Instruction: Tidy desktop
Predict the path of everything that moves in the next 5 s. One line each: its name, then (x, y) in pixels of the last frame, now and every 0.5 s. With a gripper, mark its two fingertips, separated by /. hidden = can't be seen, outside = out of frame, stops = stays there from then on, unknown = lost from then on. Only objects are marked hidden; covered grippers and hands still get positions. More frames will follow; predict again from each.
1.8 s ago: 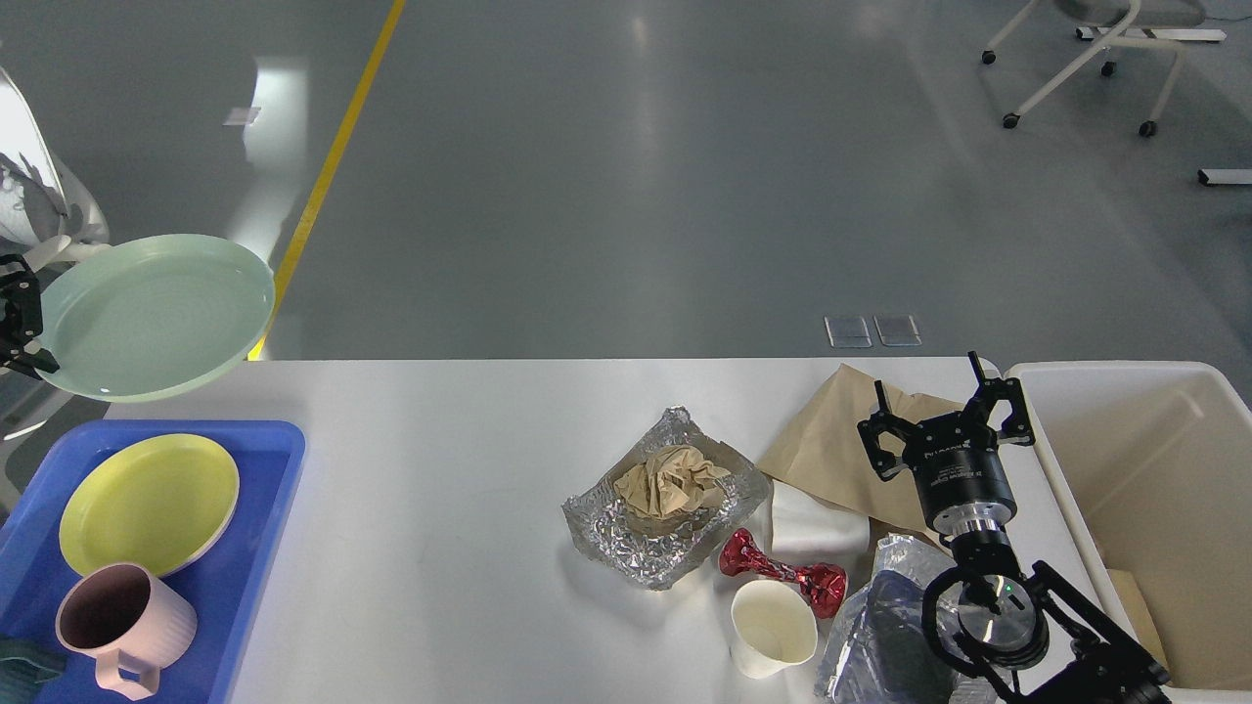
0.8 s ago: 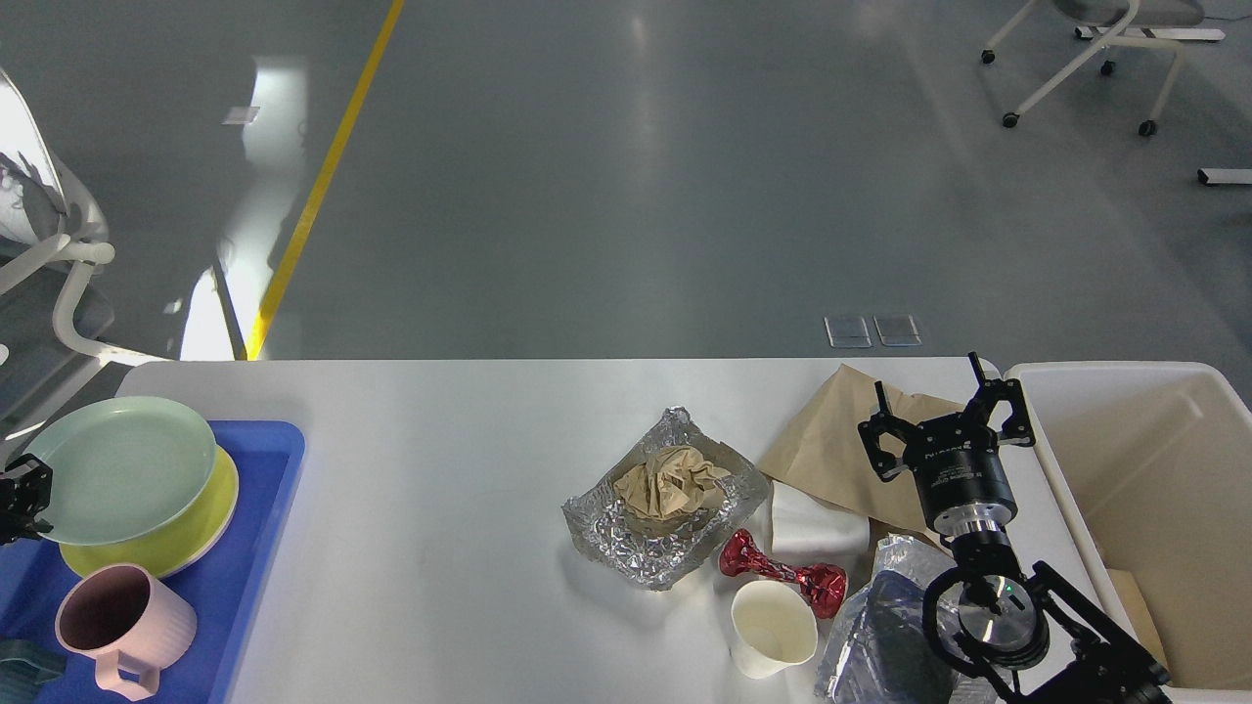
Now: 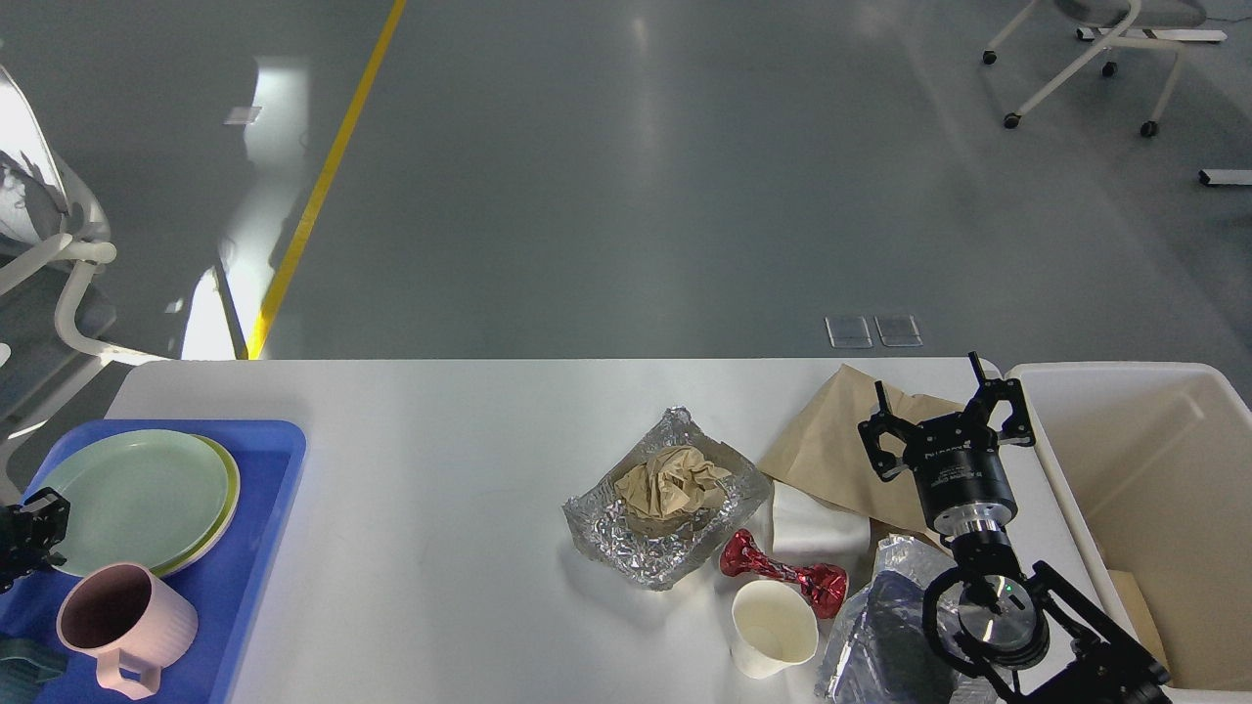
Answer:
robot's left gripper: (47, 558)/(42, 563) (70, 516)/(3, 577) (101, 334)/(52, 404) (223, 217)/(274, 287) (241, 317)/(322, 347) (232, 342)/(316, 370) (221, 318)/(307, 347) (232, 331)/(316, 363) (224, 329)/(310, 359) (212, 327)/(300, 354) (212, 327)/(300, 354)

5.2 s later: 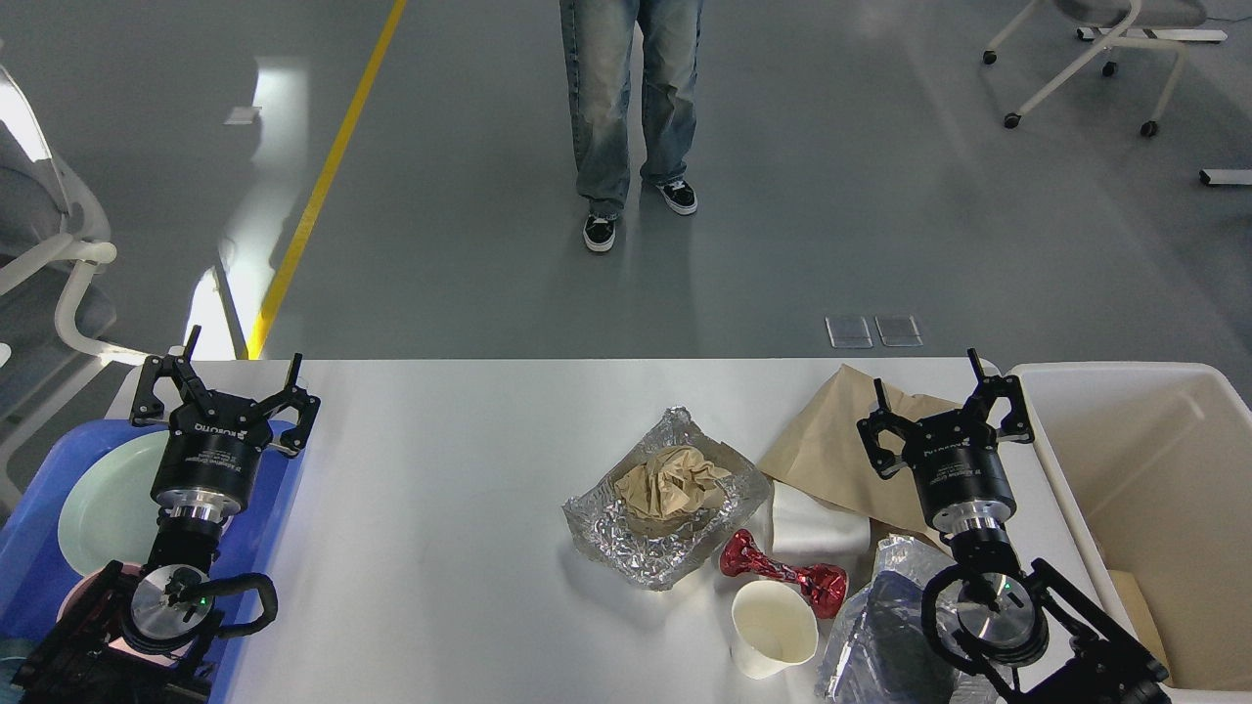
robot's right gripper: (967, 350)/(883, 377) (1014, 322)/(925, 345) (1011, 329)/(923, 353) (1008, 329)/(921, 354) (1019, 270)/(928, 299) (981, 209)/(931, 283) (864, 249)/(913, 303) (893, 353)/(1000, 348) (893, 354)/(1009, 346) (914, 344)/(1025, 348) (963, 401)/(1046, 434)

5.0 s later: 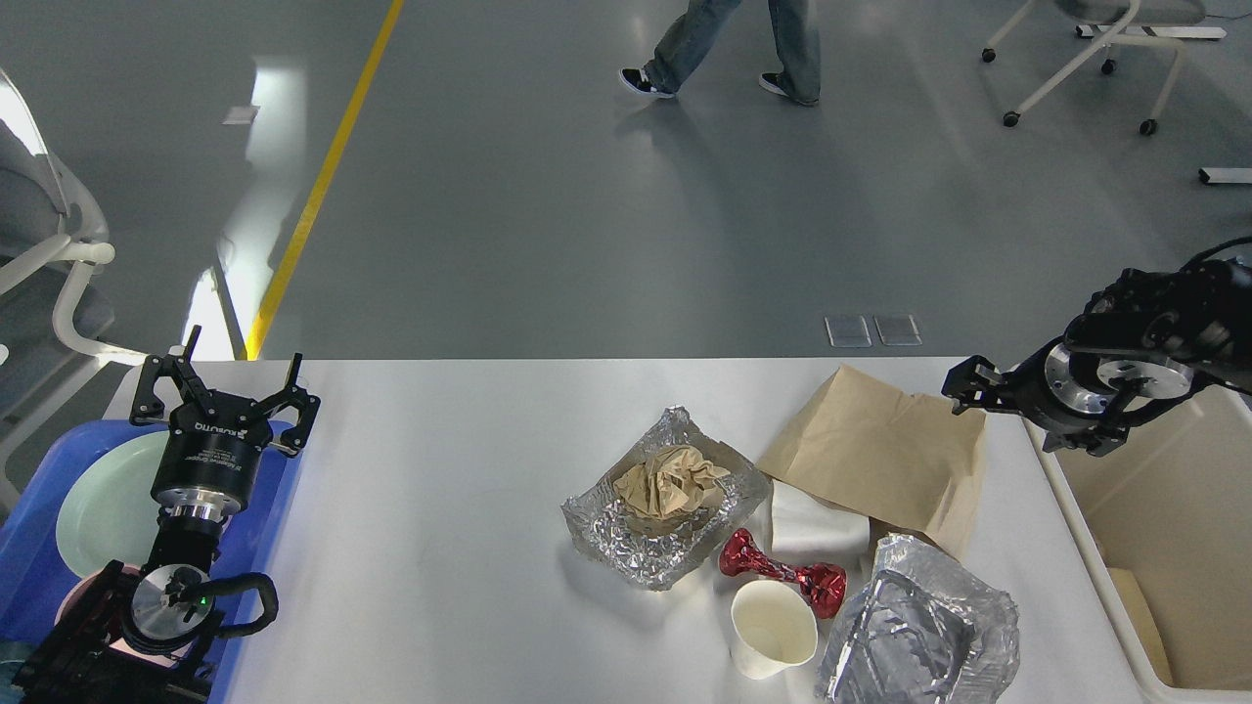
brown paper bag: (878, 458) (878, 458) (875, 459) (878, 471) (874, 456) (900, 414) (961, 421) (1021, 419) (1192, 392) (1201, 471) (1188, 503)
crushed red can: (782, 571) (782, 571) (782, 571) (770, 602) (766, 611) stops
robot's right gripper: (963, 402)/(1046, 435) (922, 433)/(992, 469) (918, 457)/(967, 482) (936, 479)/(936, 479) (935, 472)/(935, 472) (976, 402)/(976, 402) (1050, 381)/(1050, 381) (1123, 390)/(1123, 390) outside outside (1245, 557)/(1245, 557)

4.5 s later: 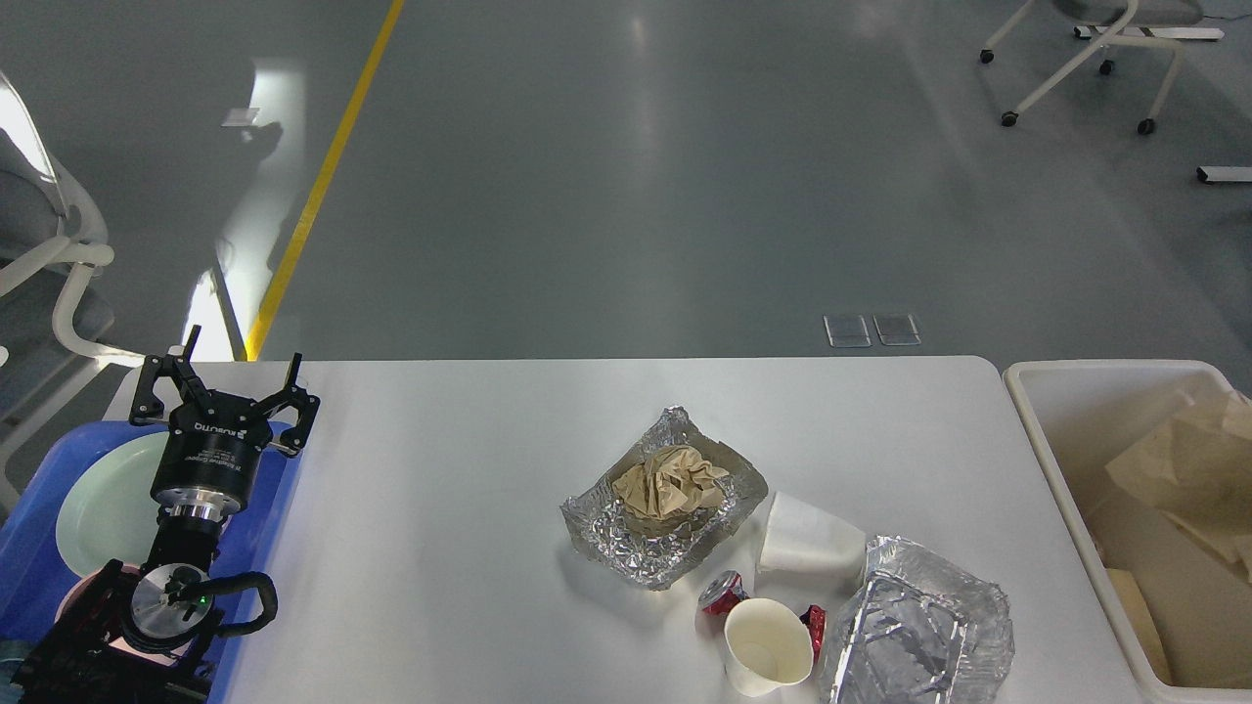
brown paper bag: (1201, 475) (1187, 505) (1173, 534) (1149, 587) (1154, 598) stops
robot's right gripper: outside (1243, 559)/(1243, 559) (1201, 580)/(1201, 580) (1177, 543)/(1247, 608) (1157, 458)/(1237, 506) (1080, 351)/(1178, 357) (929, 352)/(1035, 335) (875, 417)/(989, 402) (852, 407)/(961, 395) (938, 521)/(1036, 531) (990, 654)/(1083, 685)

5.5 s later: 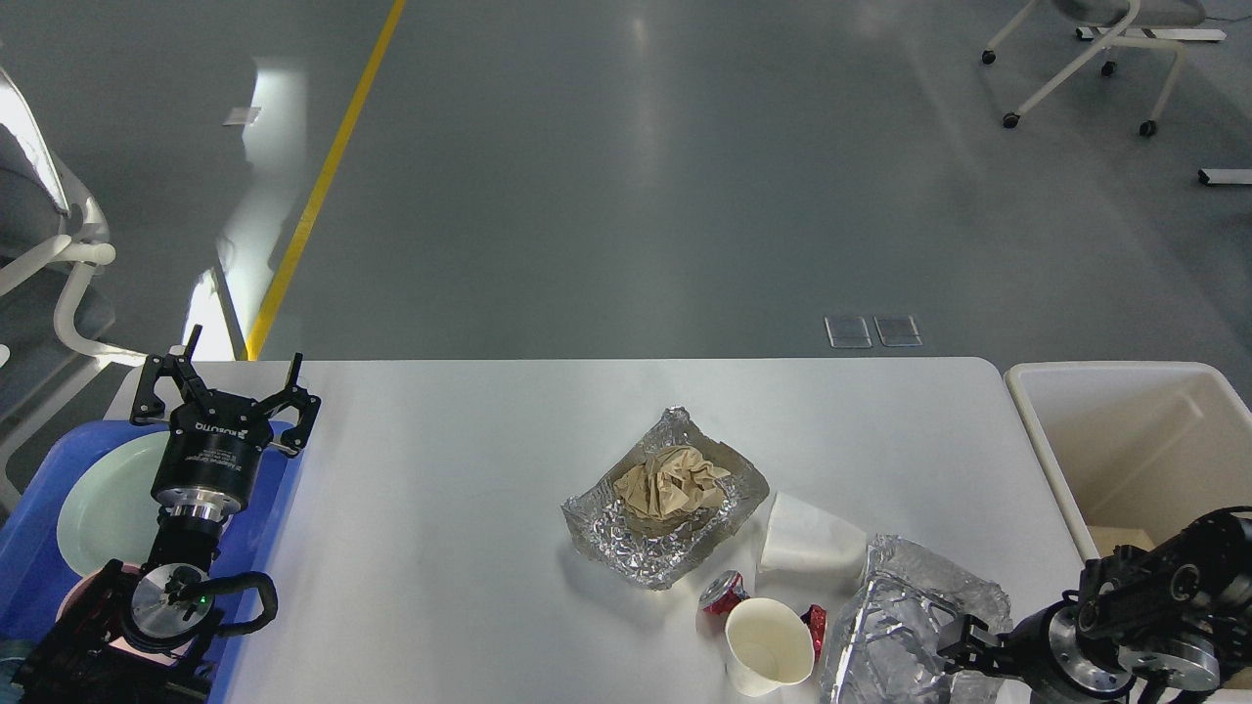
empty foil tray: (917, 628) (945, 616) (973, 605) (1019, 547) (1016, 474) (1106, 413) (1189, 429) (1206, 471) (1178, 521) (1166, 557) (1124, 553)
robot's right gripper: (969, 675)/(1000, 690) (979, 680)/(979, 680) (985, 679)/(985, 679) (1084, 581)/(1084, 581) (1081, 475)/(1081, 475) (1182, 431)/(1182, 431) outside outside (1250, 556)/(1250, 556) (1176, 566)/outside (1196, 534)/outside

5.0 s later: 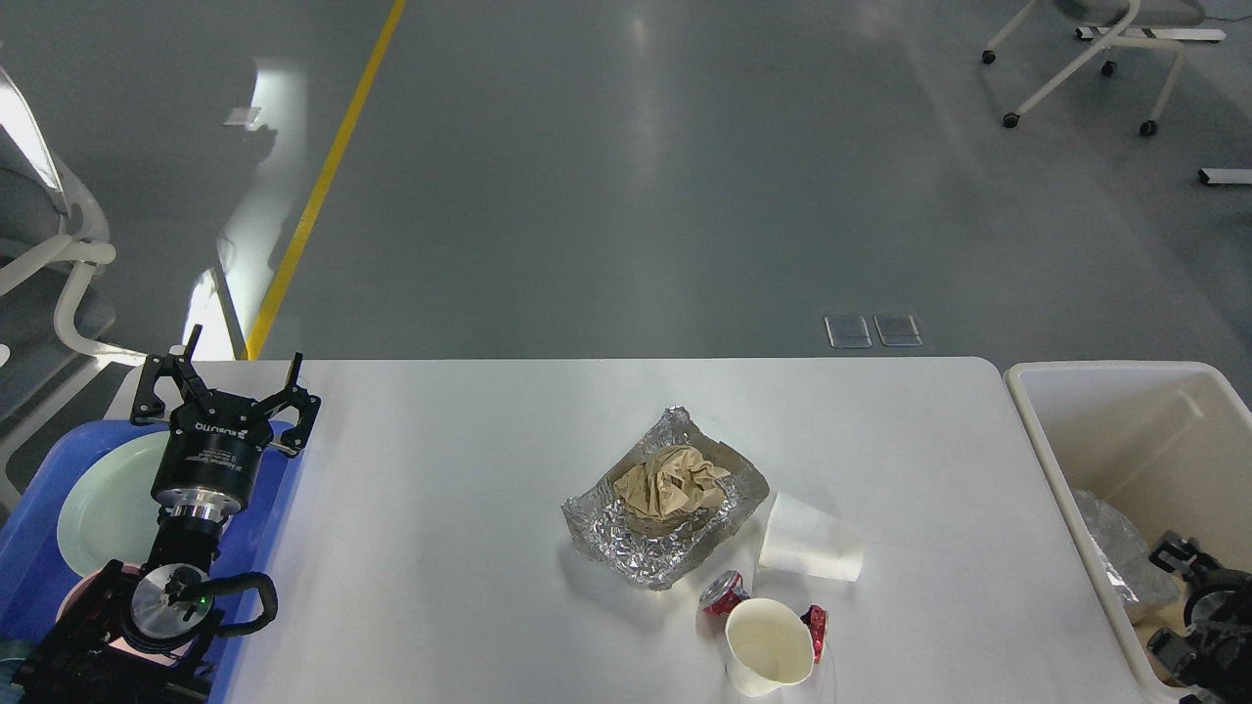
empty foil tray: (1123, 553) (1103, 532) (1103, 532) (1103, 532) (1103, 532) (1103, 532) (1103, 532) hidden hidden hidden hidden
robot's right gripper: (1197, 533)/outside (1154, 405)/(1243, 441) (1039, 320)/(1141, 319) (957, 325)/(1077, 317) (902, 373)/(1028, 362) (765, 330)/(873, 318) (648, 391)/(732, 386) (647, 455)/(721, 453) (661, 472)/(732, 476) (672, 487)/(686, 489) (678, 483)/(678, 483)

